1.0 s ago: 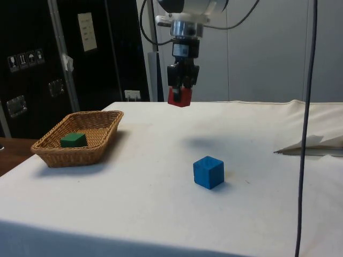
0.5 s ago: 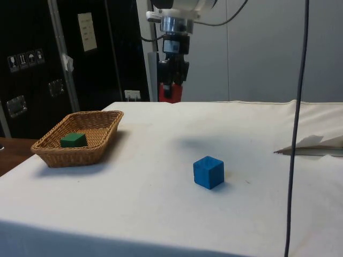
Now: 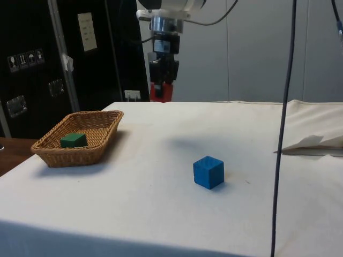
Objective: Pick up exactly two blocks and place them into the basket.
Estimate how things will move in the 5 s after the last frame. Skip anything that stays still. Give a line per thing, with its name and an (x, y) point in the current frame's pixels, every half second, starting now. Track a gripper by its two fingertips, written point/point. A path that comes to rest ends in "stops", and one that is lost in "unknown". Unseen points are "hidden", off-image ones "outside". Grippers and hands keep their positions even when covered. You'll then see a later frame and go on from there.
red block: (161, 92) (152, 93) (142, 94) (131, 95) (118, 96) (106, 97) (96, 102) (94, 114) (90, 121) (87, 128) (86, 129)
robot gripper: (159, 97)/(165, 90) (150, 97)/(155, 91) (140, 98)/(146, 93) (129, 100)/(134, 94) (116, 101)/(122, 94) (104, 102)/(109, 95) (94, 108)/(100, 101) (92, 119)/(98, 111) (90, 113)/(100, 106) (89, 106)/(102, 101) (88, 95)/(102, 91)

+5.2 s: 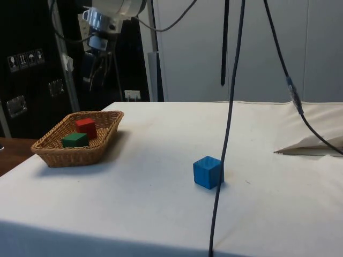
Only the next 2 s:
robot gripper: (88, 90)/(102, 86) (89, 87)/(103, 84) (91, 88)/(106, 85) (95, 89)/(109, 86) (97, 89)/(111, 87)

